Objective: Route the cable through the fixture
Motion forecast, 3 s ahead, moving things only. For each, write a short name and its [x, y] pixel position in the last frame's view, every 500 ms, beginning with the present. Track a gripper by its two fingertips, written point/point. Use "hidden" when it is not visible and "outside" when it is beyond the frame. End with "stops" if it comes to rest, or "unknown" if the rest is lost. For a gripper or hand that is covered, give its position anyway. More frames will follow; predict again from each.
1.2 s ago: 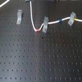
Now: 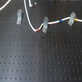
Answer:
white cable with colored bands: [38, 30] [37, 29] [36, 28] [36, 28] [37, 28] [38, 27] [39, 27]
robot gripper: outside outside [18, 1]/[18, 0] [17, 3]/[18, 2] [17, 6]/[17, 6] [16, 10]/[17, 9] [15, 13]/[16, 12]

